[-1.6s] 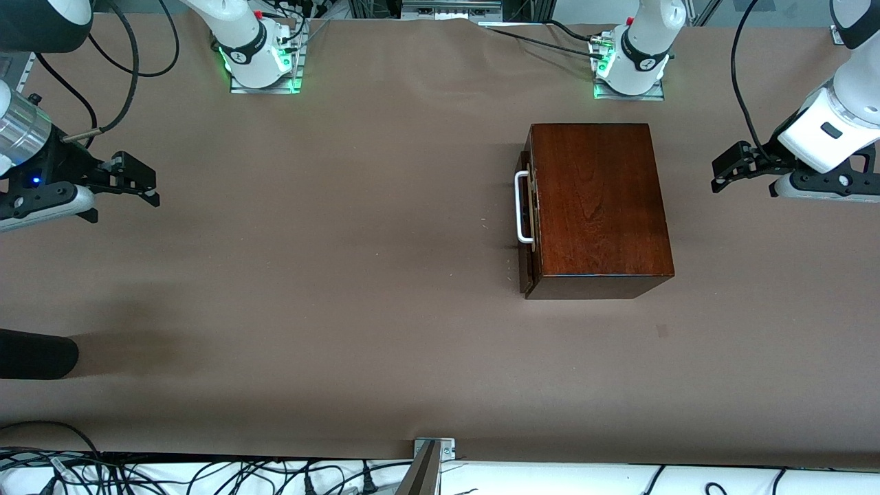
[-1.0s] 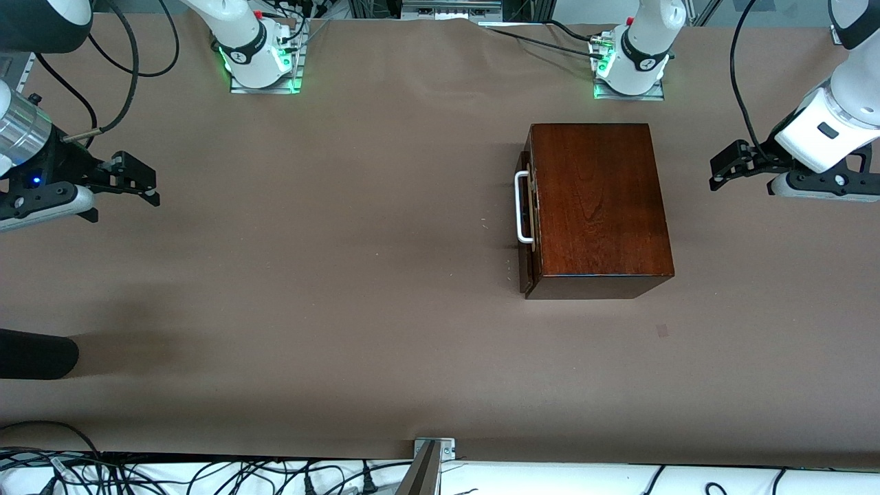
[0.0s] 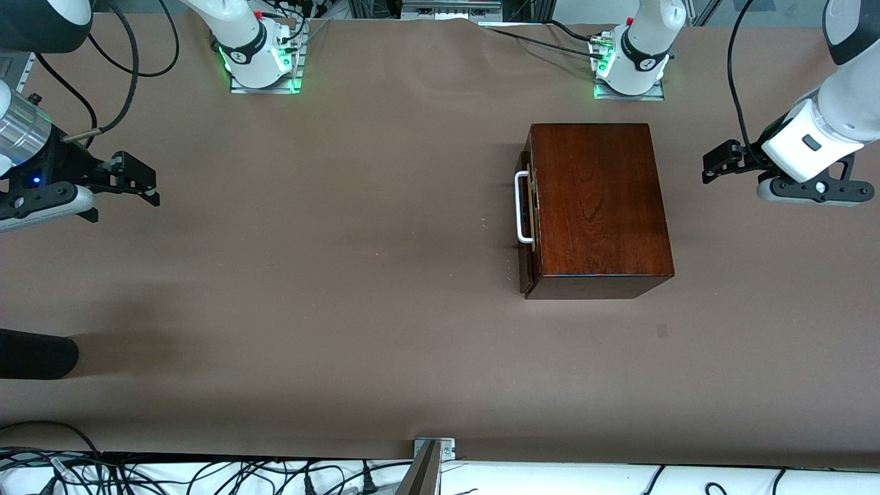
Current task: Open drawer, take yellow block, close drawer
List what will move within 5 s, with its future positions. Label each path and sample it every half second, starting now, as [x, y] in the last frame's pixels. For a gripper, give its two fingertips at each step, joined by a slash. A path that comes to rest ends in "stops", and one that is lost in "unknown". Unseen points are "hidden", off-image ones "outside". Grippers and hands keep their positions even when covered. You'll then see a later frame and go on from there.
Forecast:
robot's left gripper: [708, 174]/[762, 178] [706, 173]/[759, 177] [670, 166]/[722, 175] [563, 167]/[611, 172] [496, 180]/[540, 181] [490, 191]/[532, 191] [487, 195]/[526, 194] stops

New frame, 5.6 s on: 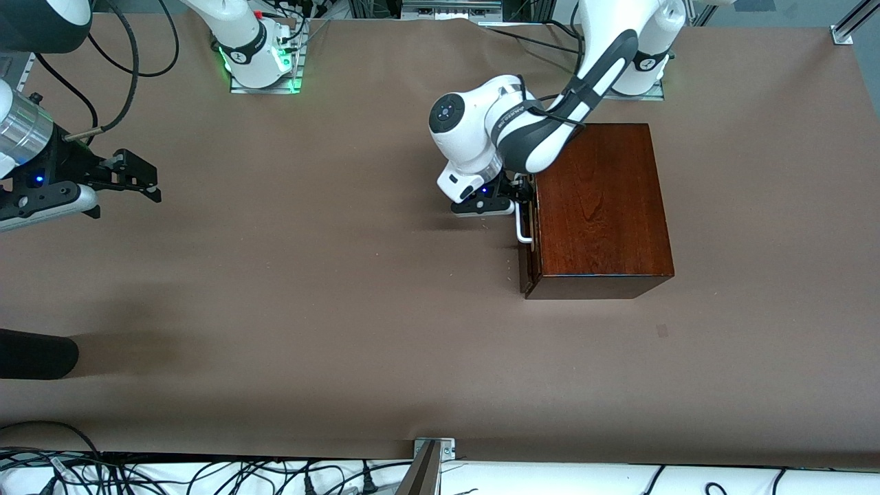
wooden drawer with white handle: [586, 208] [568, 208] [555, 208] [546, 208] [540, 208] stops
yellow block: hidden [535, 191] [522, 191] [513, 191] [507, 191] stops
robot's left gripper: [485, 203]/[521, 201] [465, 206]/[501, 203] [448, 206]/[484, 203] [443, 206]/[479, 202] [438, 196]/[475, 192] [456, 191]/[495, 190] [522, 192]/[571, 194] [649, 205]/[704, 214] [712, 200]/[769, 206] [716, 193]/[771, 196] [714, 191]/[769, 194]
robot's right gripper: [101, 213]/[157, 198] [100, 213]/[156, 198] [97, 213]/[154, 199] [89, 213]/[146, 200] [89, 214]/[145, 201] [100, 214]/[156, 201] [137, 227]/[188, 212] [204, 239]/[244, 219] [335, 228]/[370, 195] [446, 204]/[468, 168] [492, 207]/[501, 173]

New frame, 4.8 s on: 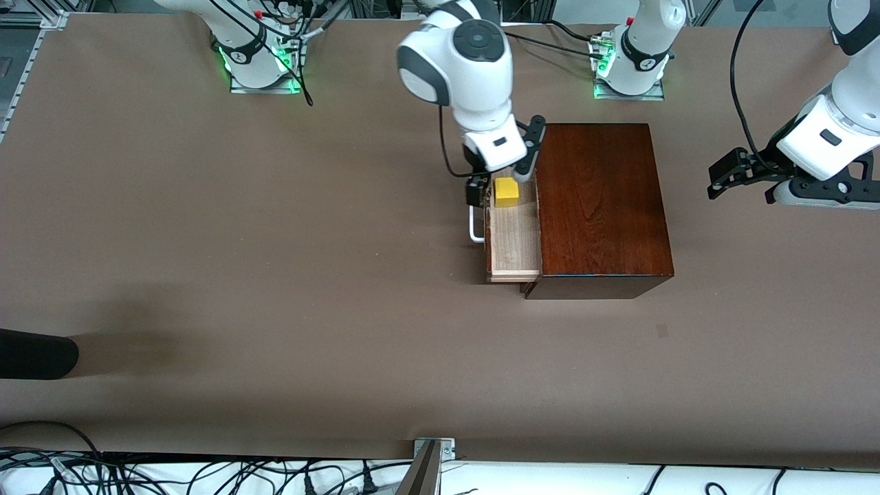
yellow block: [506, 191] [506, 191] [506, 191] [506, 191] [506, 191] [510, 193] [485, 200] [450, 208] hidden [251, 277] [243, 269]
robot's left gripper: [714, 191]/[768, 195] [714, 190]/[769, 194] [714, 190]/[769, 194] [714, 190]/[769, 194] [714, 190]/[769, 194] [714, 190]/[768, 194] [713, 190]/[768, 194] [712, 190]/[767, 193] [676, 157]/[730, 170] [606, 119]/[640, 156] [517, 122]/[537, 164]
robot's right gripper: [480, 206]/[493, 171] [499, 213]/[504, 180] [503, 212]/[507, 179] [503, 211]/[507, 179] [503, 211]/[505, 188] [506, 211]/[507, 192] [512, 197]/[518, 178] [425, 229]/[441, 208] [309, 289]/[334, 274] [238, 282]/[262, 273] [232, 270]/[254, 266]

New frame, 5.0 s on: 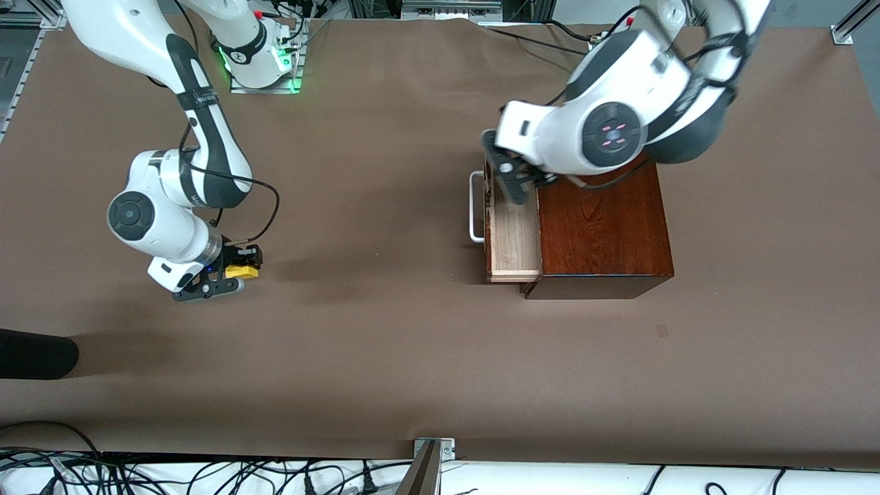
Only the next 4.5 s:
wooden drawer with white handle: [539, 208] [539, 208] [539, 208] [550, 208] [577, 208] [586, 208] stops
robot's left gripper: [511, 124]/[531, 166] [443, 146]/[451, 188] [448, 171]/[444, 209] [475, 174]/[474, 212] [513, 174]/[514, 214] [522, 177]/[524, 218] [587, 176]/[598, 223] [668, 178]/[704, 219] [709, 167]/[767, 180] [729, 166]/[784, 176]
robot's right gripper: [232, 270]/[255, 266] [235, 261]/[256, 259] [226, 264]/[253, 261] [206, 276]/[245, 271] [171, 250]/[216, 240] [142, 208]/[191, 196] [128, 173]/[181, 165] [107, 172]/[164, 165] [117, 170]/[173, 164] [116, 169]/[171, 163]

